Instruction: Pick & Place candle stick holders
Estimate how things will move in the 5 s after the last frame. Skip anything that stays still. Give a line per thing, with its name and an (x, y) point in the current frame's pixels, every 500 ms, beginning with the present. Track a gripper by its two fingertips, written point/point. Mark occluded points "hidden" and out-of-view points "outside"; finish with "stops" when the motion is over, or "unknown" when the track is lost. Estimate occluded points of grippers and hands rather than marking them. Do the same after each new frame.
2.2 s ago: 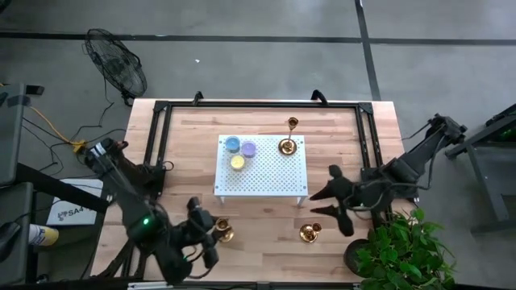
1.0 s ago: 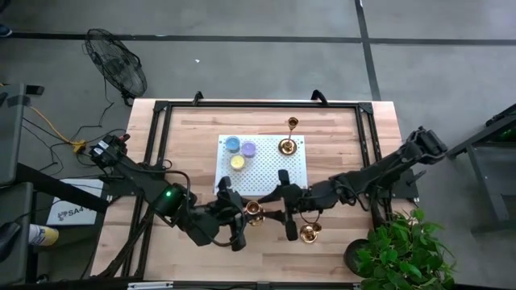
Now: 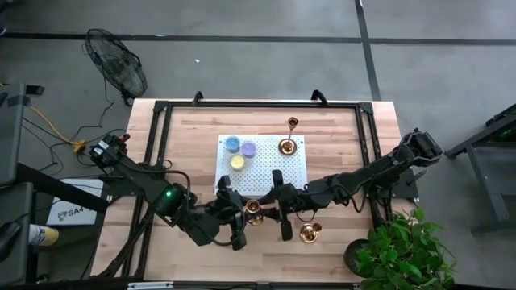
medium brass candlestick holder: (254, 212) (254, 214) (254, 216) (255, 217) (261, 211) (276, 200) (289, 183) (296, 164) (283, 157) (274, 155) (272, 155)
robot's left gripper: (261, 201)/(264, 209) (261, 201)/(264, 209) (261, 201)/(264, 210) (262, 200)/(265, 209) (262, 198)/(265, 206) (262, 180)/(272, 202) (236, 163)/(249, 183) (203, 145)/(220, 162) (187, 132)/(203, 146) stops
robot's right gripper: (251, 211)/(250, 205) (251, 210)/(251, 208) (251, 211)/(251, 210) (251, 211)/(251, 211) (257, 205)/(257, 205) (267, 198)/(267, 198) (291, 176)/(291, 176) (296, 157)/(296, 156) (281, 150)/(281, 150) (272, 148)/(272, 148) (270, 149)/(270, 149)

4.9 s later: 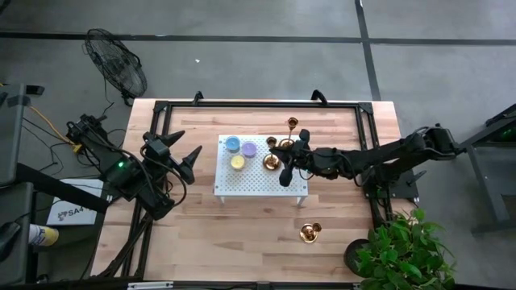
robot's left gripper: (186, 131)/(202, 146) (186, 132)/(202, 147) (186, 132)/(202, 147) (186, 133)/(202, 148) (187, 134)/(203, 148) (191, 139)/(206, 152) (193, 143)/(208, 156) (199, 150)/(213, 163) stops
robot's right gripper: (270, 149)/(270, 149) (270, 149)/(270, 148) (270, 151)/(272, 147) (276, 152)/(280, 145) (287, 164)/(290, 156) (306, 184)/(306, 175) (330, 202)/(329, 194) (344, 211)/(341, 201) (342, 224)/(337, 212) (329, 231)/(325, 218) (317, 239)/(313, 226)

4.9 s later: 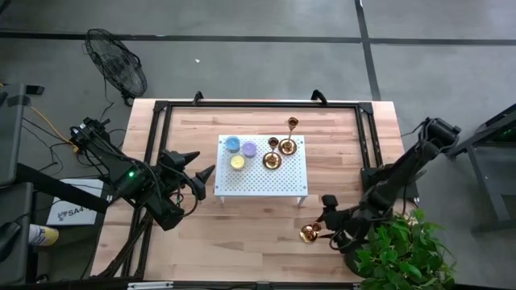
short brass candlestick holder: (310, 233) (310, 233) (310, 234) (309, 235) (309, 236) (304, 212) (297, 177) (293, 163) stops
robot's left gripper: (200, 153)/(215, 165) (201, 153)/(216, 165) (201, 153)/(216, 165) (201, 153)/(216, 165) (201, 153)/(216, 165) (201, 153)/(216, 165) (200, 151)/(214, 164) (196, 148)/(211, 161) (190, 143)/(205, 157) (187, 141)/(202, 155) (184, 138)/(198, 153)
robot's right gripper: (319, 237)/(315, 224) (312, 238)/(309, 226) (312, 234)/(310, 229) (311, 232)/(311, 231) (310, 234)/(309, 233) (306, 212)/(306, 212) (295, 171)/(295, 171) (292, 158)/(292, 158) (289, 160)/(289, 160) (290, 162)/(291, 159) (293, 165)/(295, 160)

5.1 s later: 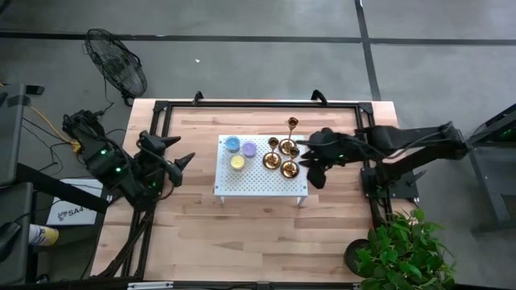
robot's left gripper: (182, 138)/(196, 153) (180, 148)/(188, 163) (183, 153)/(190, 164) (180, 171)/(173, 190) (179, 185)/(164, 206) (190, 174)/(180, 192) (198, 173)/(189, 191) (200, 166)/(193, 184) (202, 165)/(195, 182) (202, 164)/(195, 181) (203, 155)/(201, 168)
robot's right gripper: (298, 164)/(299, 159) (324, 150)/(327, 145) (316, 170)/(317, 166) (318, 169)/(318, 165) (318, 169)/(318, 165) (318, 171)/(318, 167) (315, 172)/(315, 167) (321, 172)/(319, 167) (327, 166)/(326, 162) stops

